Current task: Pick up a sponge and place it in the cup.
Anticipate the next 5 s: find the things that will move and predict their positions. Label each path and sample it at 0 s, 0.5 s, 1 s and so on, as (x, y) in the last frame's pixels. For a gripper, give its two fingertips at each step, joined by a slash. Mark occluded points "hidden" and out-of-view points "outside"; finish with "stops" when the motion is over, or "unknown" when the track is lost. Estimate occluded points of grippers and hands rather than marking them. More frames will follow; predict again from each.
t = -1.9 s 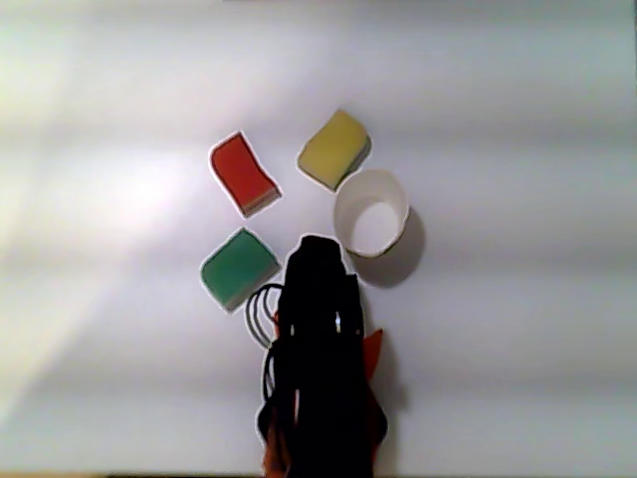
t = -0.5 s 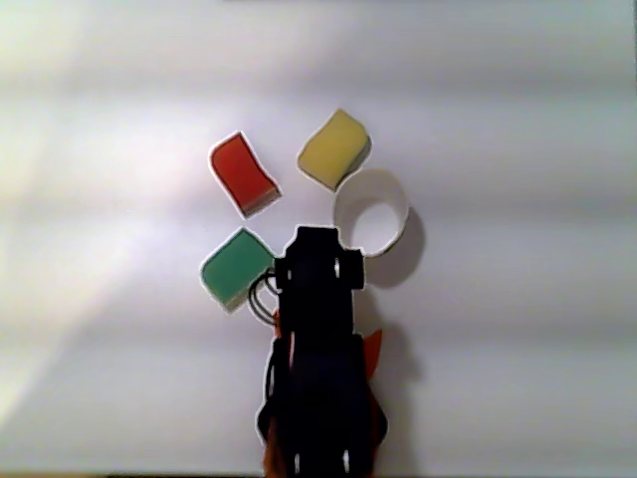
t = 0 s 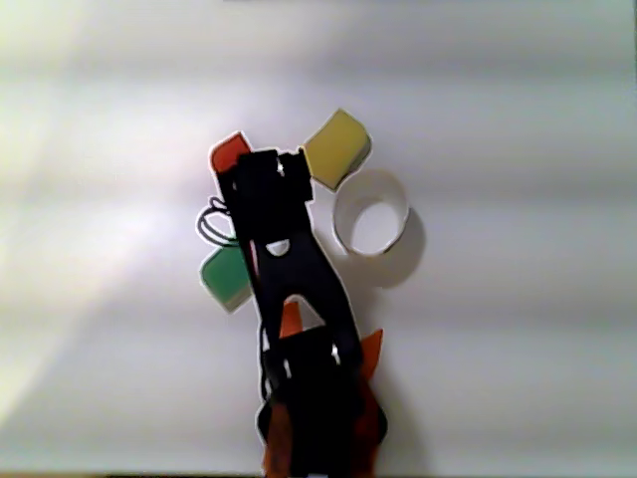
black robot gripper: (281, 233)/(275, 234) (259, 171)/(253, 173) (250, 156)/(243, 158) (242, 165)/(227, 173) (256, 166)/(225, 180) (275, 167)/(225, 187) (271, 172)/(219, 194) (265, 168)/(221, 187) (260, 164)/(222, 181) (259, 163)/(229, 177) (267, 187)/(238, 199)

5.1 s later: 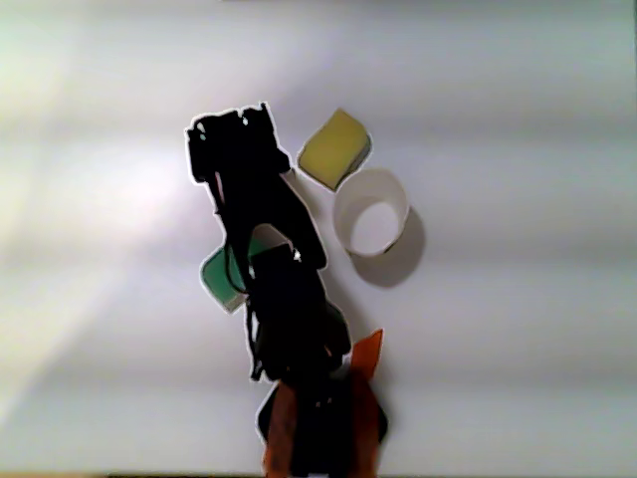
black robot gripper: (269, 191)/(240, 203) (267, 210)/(239, 223) (268, 202)/(240, 215) (289, 166)/(260, 177) (317, 147)/(288, 154) (357, 154)/(327, 154) (363, 182)/(333, 180) (371, 179)/(340, 176) (371, 183)/(330, 180) (354, 173)/(336, 171) (319, 158)/(313, 158)

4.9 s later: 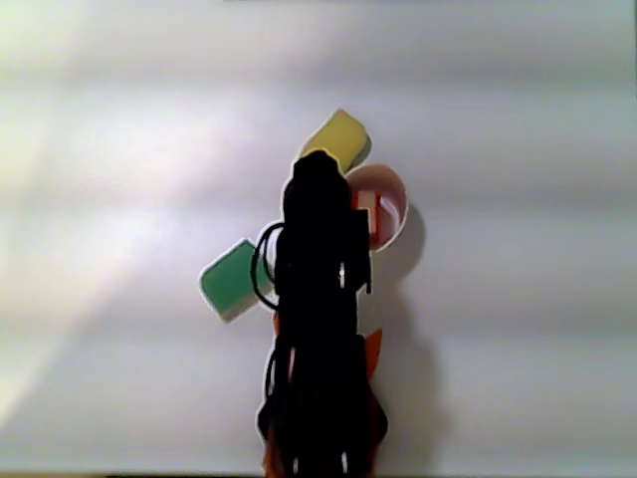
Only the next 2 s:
black robot gripper: (320, 156)/(315, 156) (312, 165)/(307, 165) (317, 156)/(312, 156) (317, 139)/(311, 139) (317, 159)/(312, 159)

